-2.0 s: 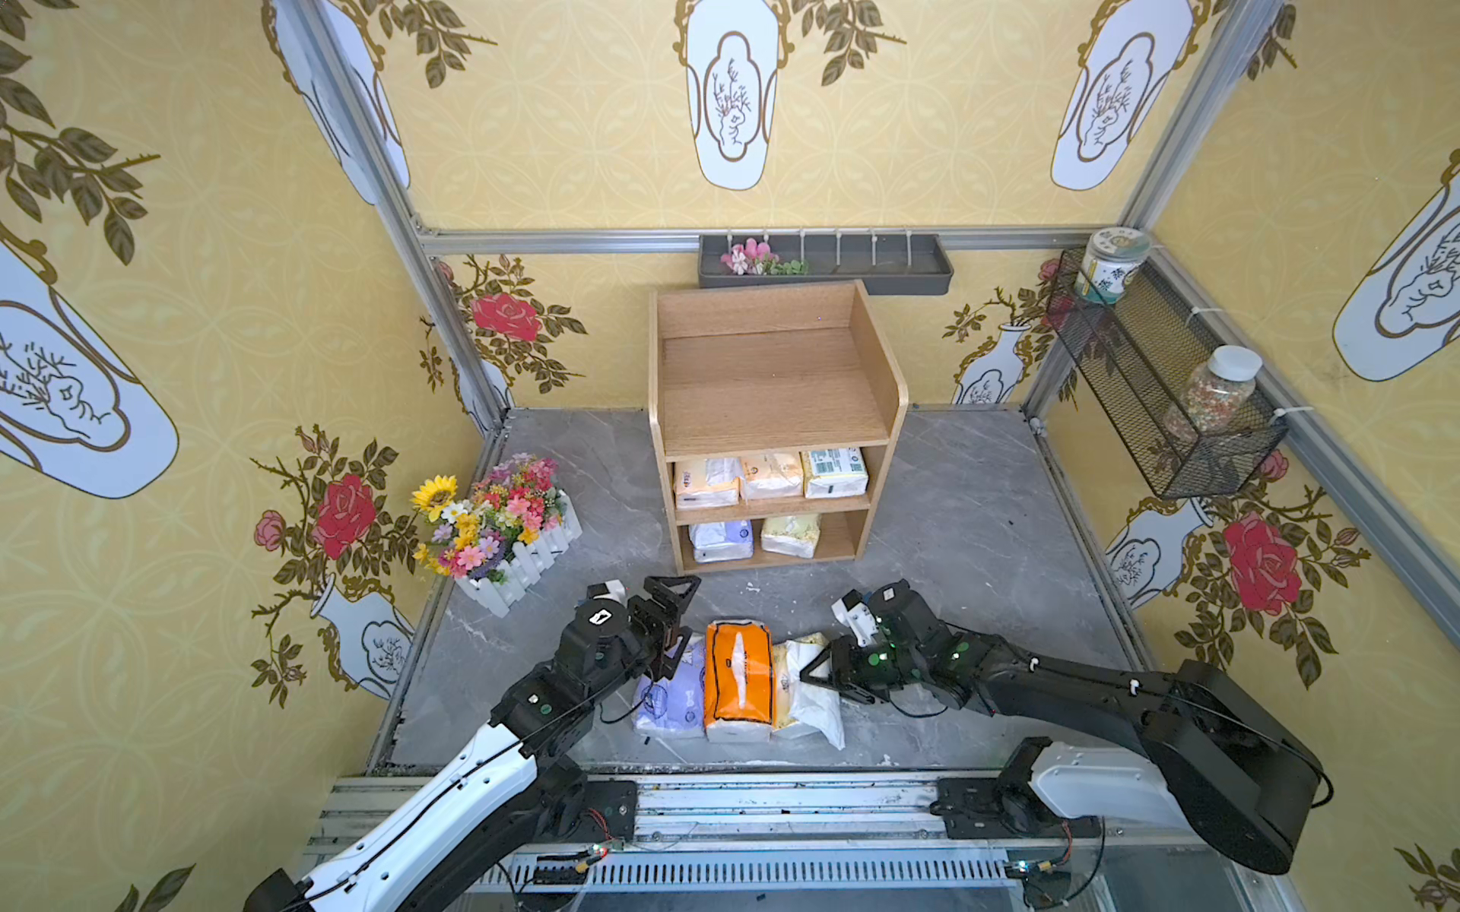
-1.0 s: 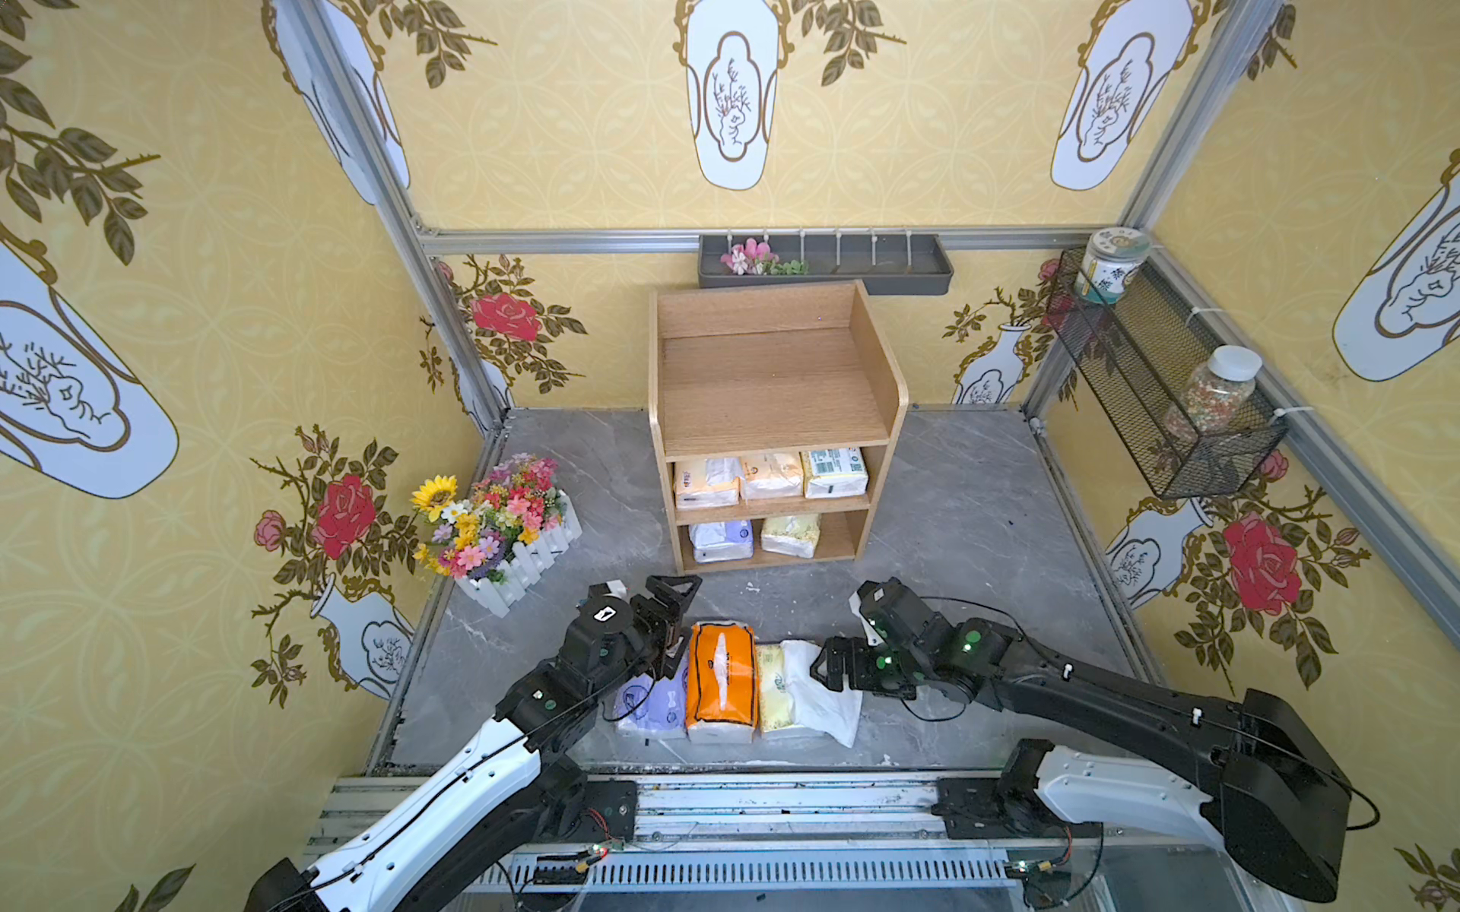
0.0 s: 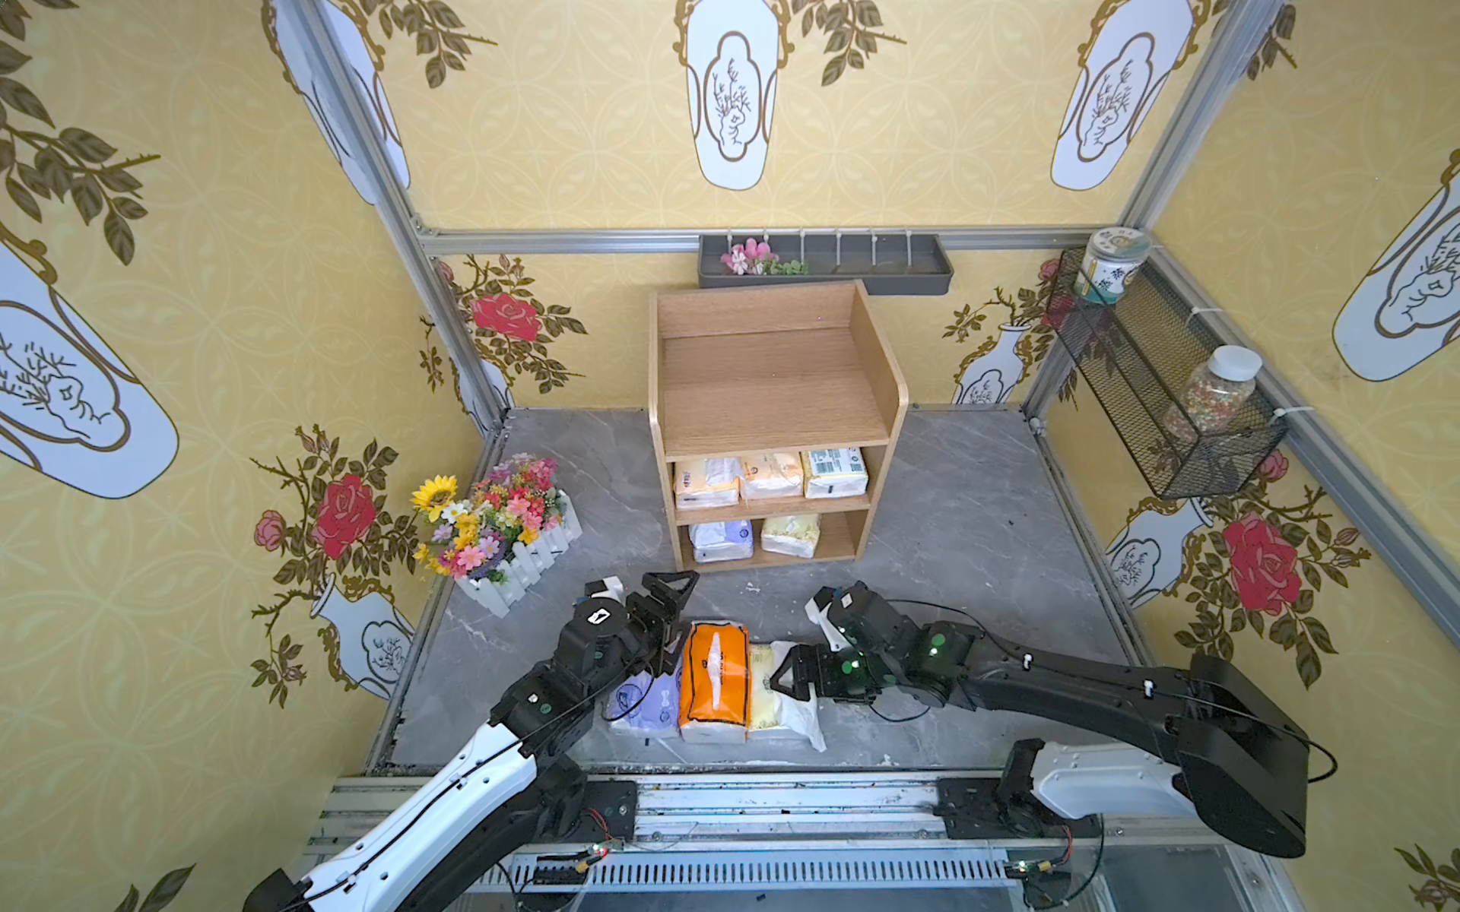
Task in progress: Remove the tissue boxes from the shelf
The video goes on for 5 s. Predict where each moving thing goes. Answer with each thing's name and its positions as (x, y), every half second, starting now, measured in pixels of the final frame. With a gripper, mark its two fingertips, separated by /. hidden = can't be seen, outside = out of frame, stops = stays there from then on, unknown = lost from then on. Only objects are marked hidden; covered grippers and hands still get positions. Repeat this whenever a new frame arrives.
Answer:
robot's left gripper: (689, 623)/(696, 574) (678, 625)/(685, 576) (668, 621)/(675, 571) (664, 617)/(670, 568) (662, 616)/(668, 567) (658, 614)/(665, 566) (613, 549)/(632, 504) (625, 524)/(630, 483) (648, 515)/(652, 480) (669, 512)/(674, 482) (689, 526)/(694, 496)
robot's right gripper: (772, 684)/(816, 688) (815, 617)/(865, 624) (737, 555)/(780, 555) (720, 504)/(753, 516) (717, 498)/(745, 511) (717, 490)/(741, 504) (755, 492)/(774, 509) (791, 510)/(813, 525) (812, 520)/(837, 536) (823, 521)/(849, 539) (811, 515)/(831, 533)

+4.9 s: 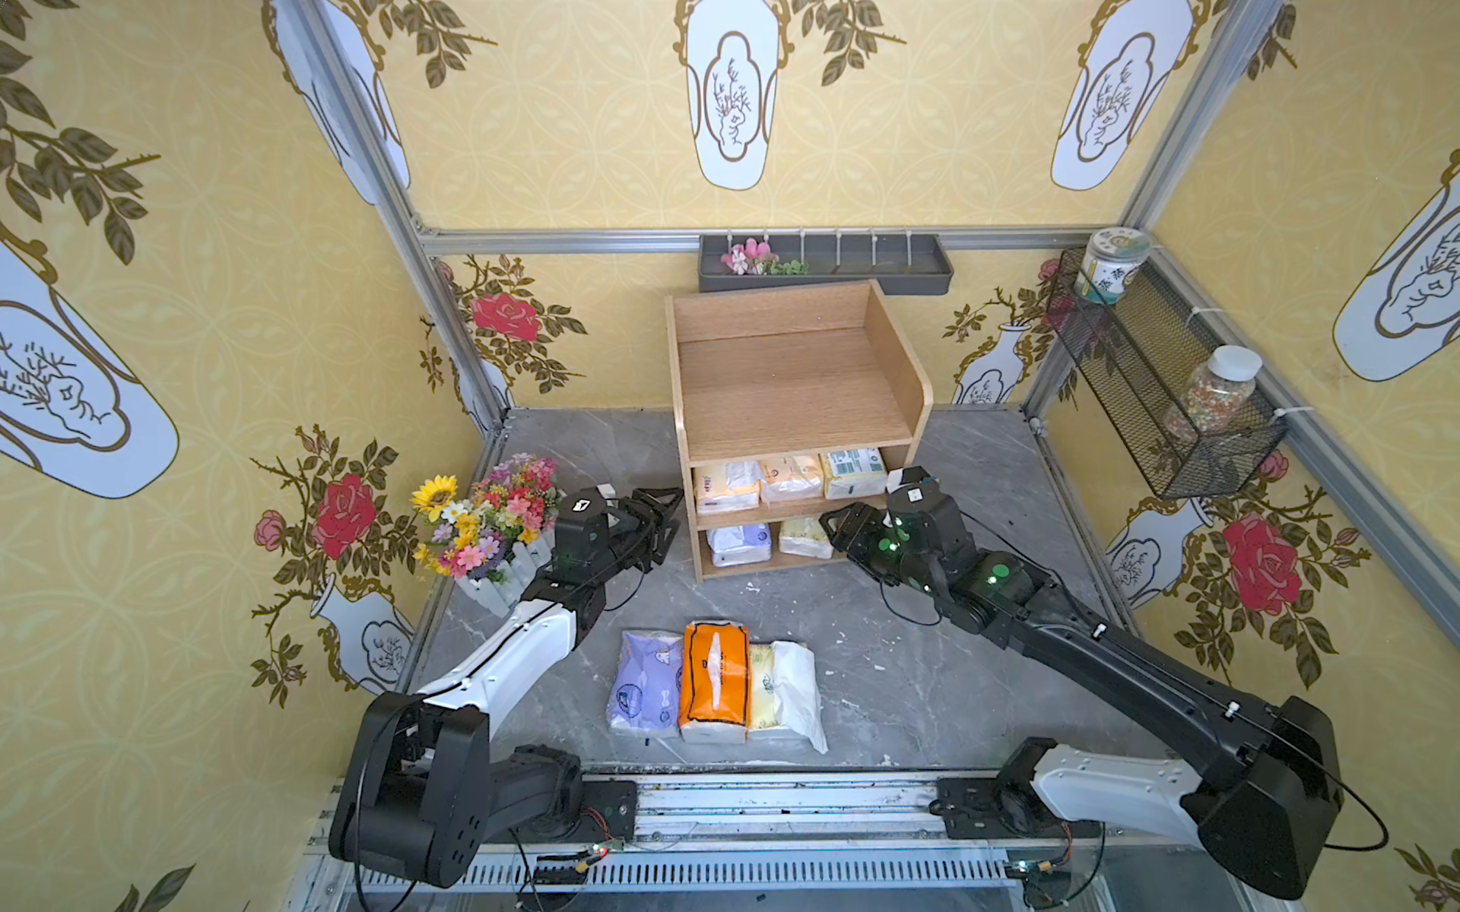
peach pack with white tissue: (728, 481) (746, 488) (746, 488) (746, 488) (746, 488) (746, 488) (746, 488) (747, 490) (756, 499) (763, 511) (766, 526)
robot's left gripper: (681, 522)/(685, 492) (698, 531)/(703, 502) (698, 530)/(703, 501) (698, 530)/(703, 501) (699, 534)/(703, 505) (699, 534)/(703, 505) (699, 535)/(703, 506) (699, 534)/(703, 505) (684, 538)/(686, 495) (691, 561)/(690, 513) (739, 574)/(738, 524)
robot's right gripper: (822, 517)/(844, 535) (789, 513)/(806, 528) (773, 500)/(790, 514) (764, 497)/(781, 509) (759, 499)/(776, 509) (764, 488)/(783, 500) (758, 489)/(776, 499) (764, 493)/(768, 496) (785, 500)/(789, 503) (799, 521)/(802, 524) (797, 530)/(800, 533)

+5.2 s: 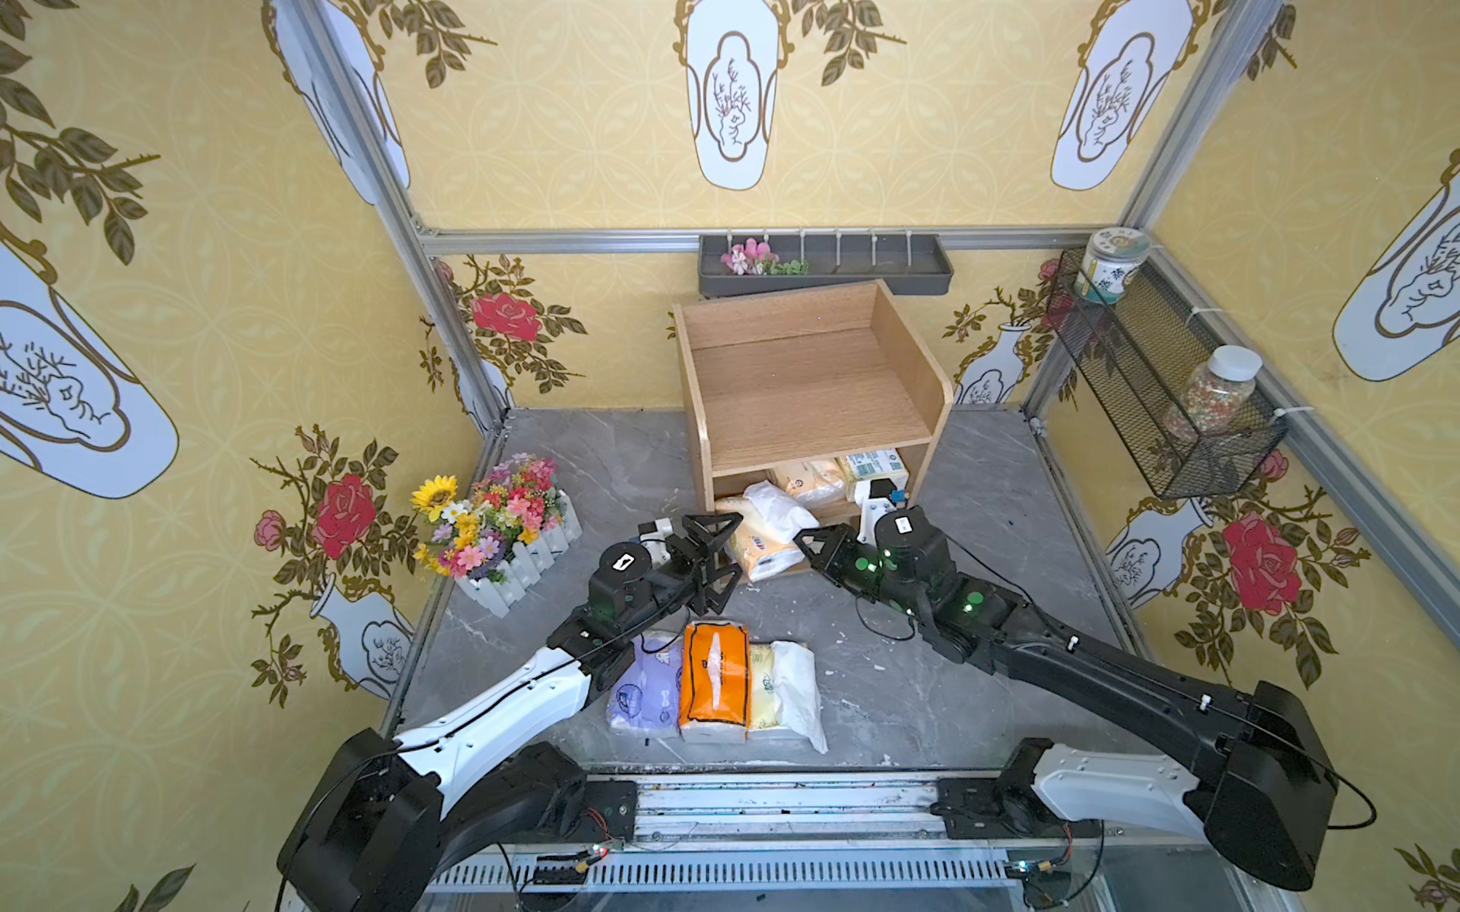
peach pack with white tissue: (766, 531) (773, 541) (780, 547) (804, 569) (859, 628) (886, 680) (889, 688) (868, 693) (865, 693) (853, 688) (843, 684)
robot's left gripper: (743, 565)/(741, 517) (746, 552)/(745, 523) (757, 541)/(757, 526) (776, 561)/(779, 548) (834, 618)/(844, 608) (861, 662)/(873, 653) (851, 677)/(876, 659) (812, 657)/(845, 629) (746, 632)/(772, 598) (730, 623)/(754, 588) (724, 625)/(747, 589)
robot's right gripper: (795, 534)/(799, 537) (804, 549)/(807, 552) (811, 554)/(814, 557) (830, 551)/(868, 563) (864, 550)/(915, 557) (880, 567)/(934, 582) (885, 577)/(940, 596) (884, 607)/(939, 629) (865, 680)/(919, 702) (848, 701)/(903, 719) (813, 694)/(866, 708)

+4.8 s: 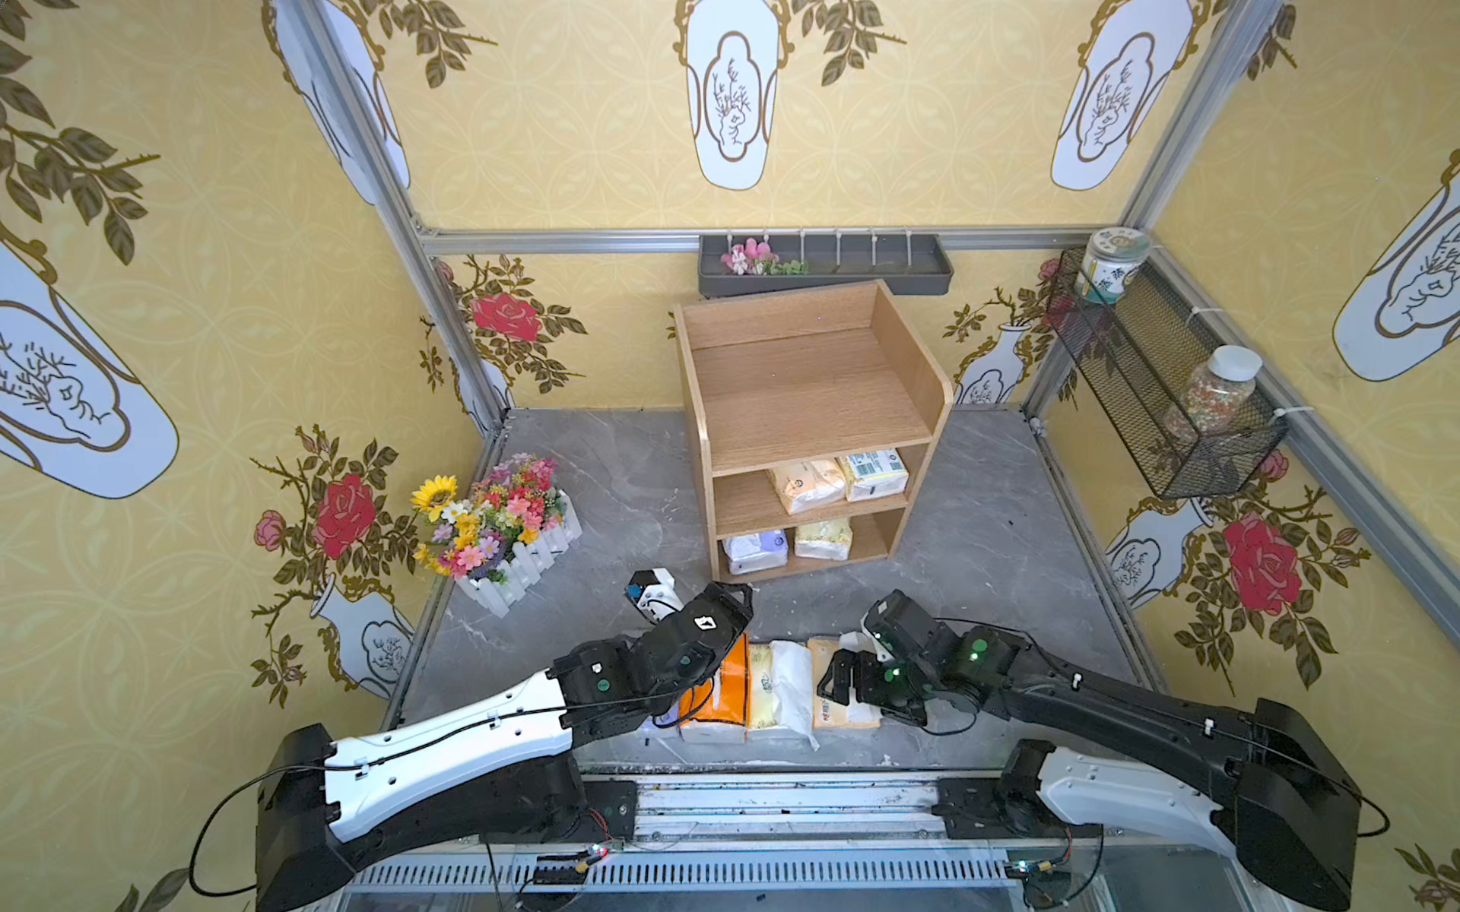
robot's left gripper: (725, 624)/(749, 588) (719, 624)/(741, 588) (690, 612)/(704, 574) stops
robot's right gripper: (818, 692)/(871, 708) (849, 668)/(905, 687) (860, 580)/(908, 605) (833, 505)/(855, 534) (831, 487)/(844, 514) (831, 484)/(841, 510) (831, 481)/(839, 504) (830, 480)/(838, 501) (831, 479)/(838, 498) (830, 485)/(835, 497) (830, 487)/(831, 488)

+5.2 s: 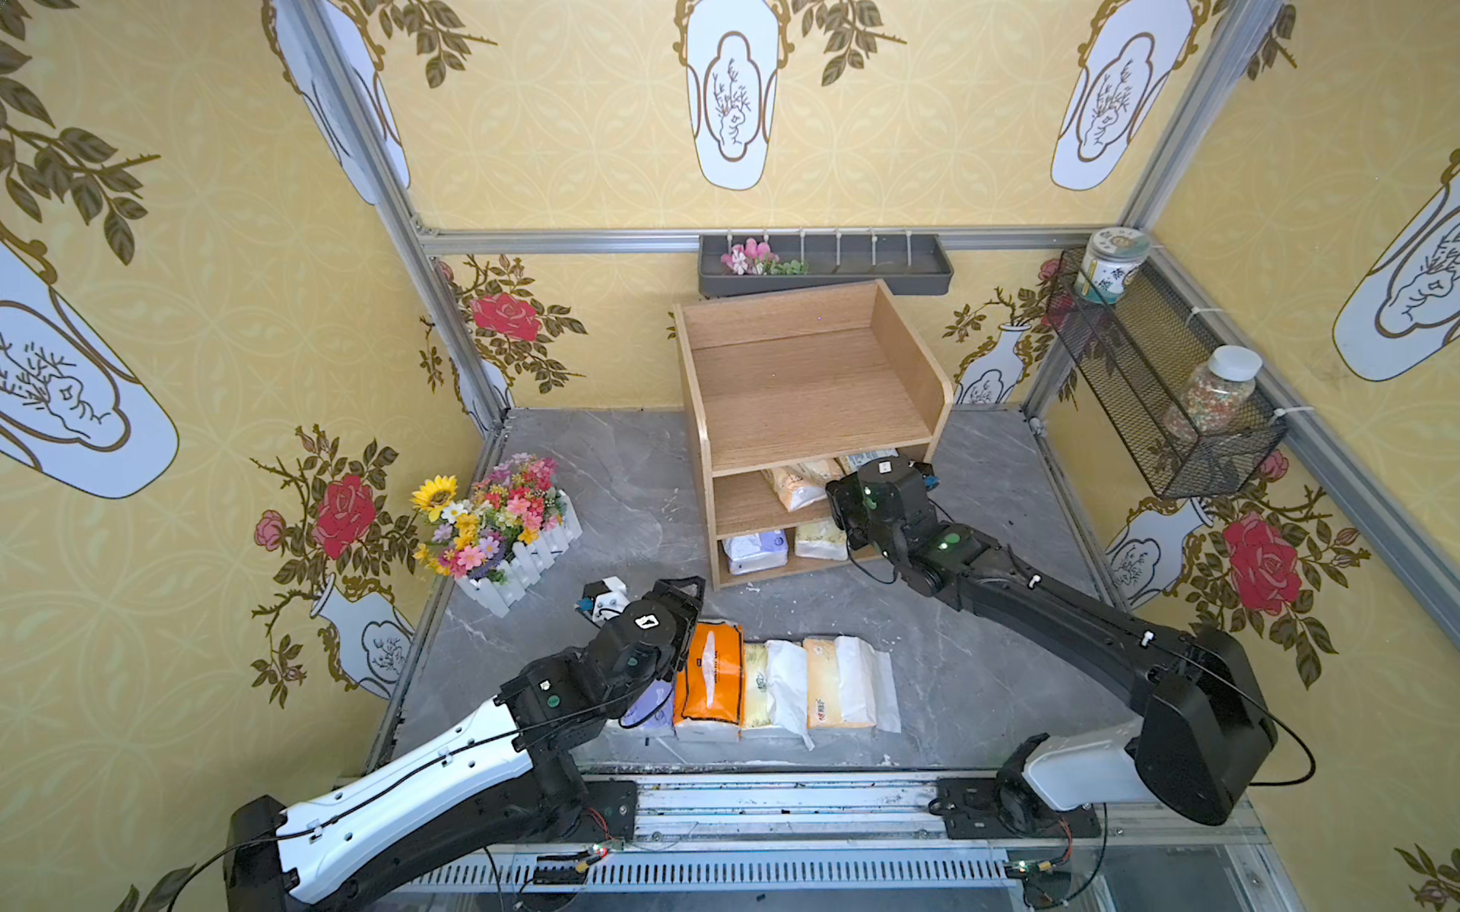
peach tissue pack: (805, 481) (809, 494) (805, 512) (804, 525) (810, 533) (819, 538) (835, 559) (851, 611) (899, 657) (929, 686) (923, 687)
robot's left gripper: (691, 617)/(702, 580) (720, 599)/(727, 551) (756, 579)/(756, 529) (778, 566)/(776, 516) (787, 545)/(783, 509) (789, 537)/(788, 512) (807, 544)/(808, 530) (823, 591)/(828, 578) (895, 631)/(906, 623) (920, 654)/(932, 646) (901, 662)/(929, 642)
robot's right gripper: (830, 484)/(830, 486) (839, 496)/(840, 498) (844, 518)/(845, 519) (839, 530)/(840, 532) (846, 536)/(847, 538) (850, 553)/(851, 555) (855, 552)/(875, 582) (906, 547)/(962, 577) (933, 556)/(994, 586) (950, 567)/(1009, 602) (947, 578)/(1003, 617)

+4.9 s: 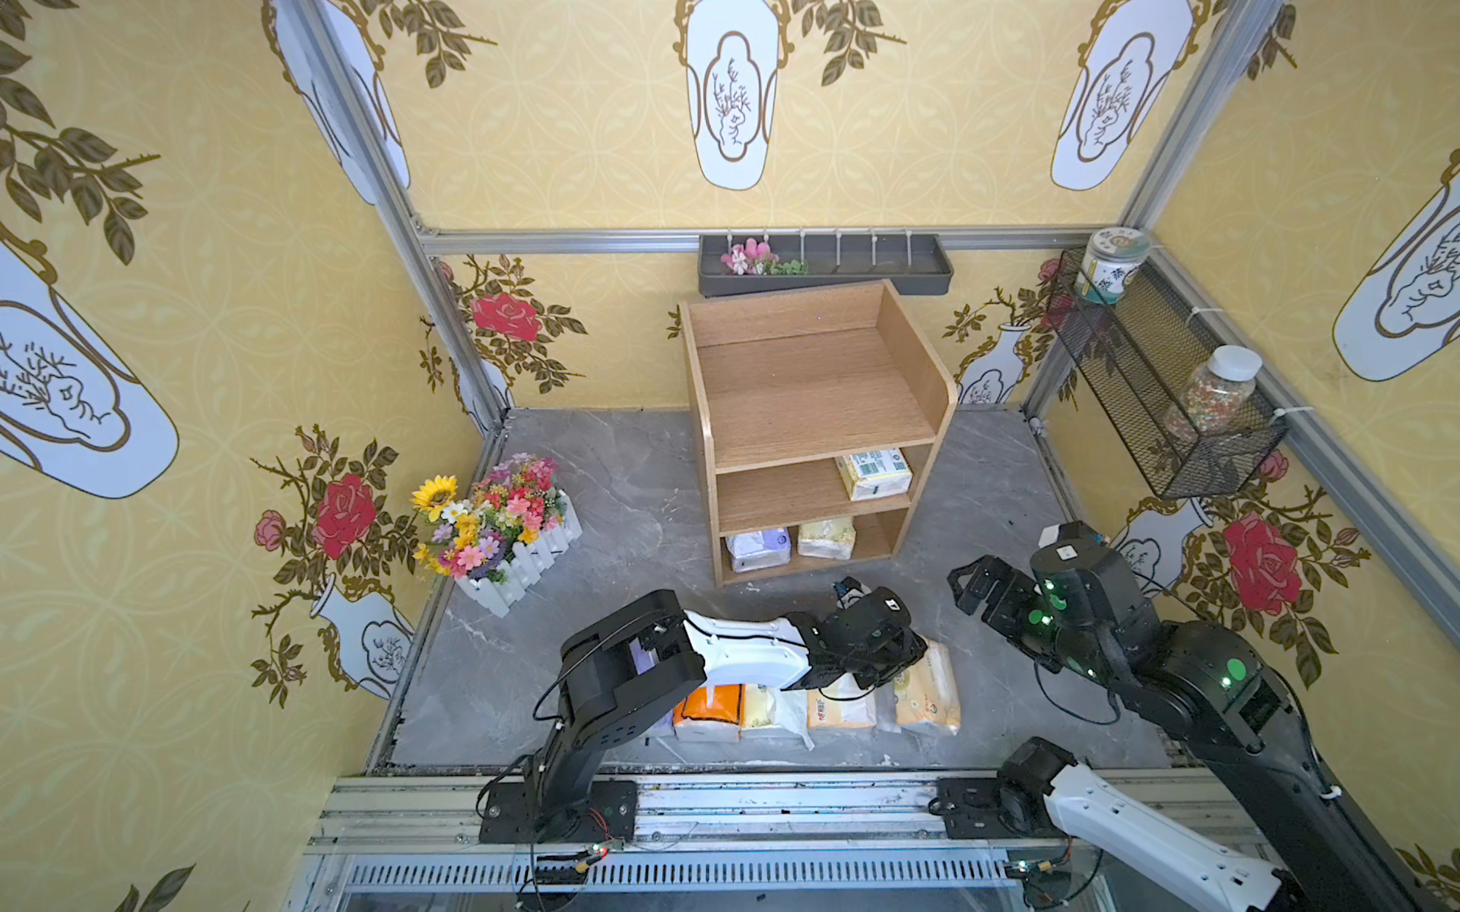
robot's left gripper: (905, 660)/(927, 645) (880, 657)/(917, 631) (812, 643)/(844, 613) (727, 617)/(746, 581) (717, 617)/(734, 581) (713, 623)/(730, 586) stops
robot's right gripper: (949, 575)/(1006, 614) (938, 585)/(994, 624) (921, 582)/(976, 620) (898, 558)/(942, 597) (870, 507)/(894, 538) (875, 480)/(890, 516) (875, 471)/(884, 505) (879, 472)/(886, 506) (878, 468)/(883, 505) (880, 470)/(885, 499) (880, 472)/(881, 489)

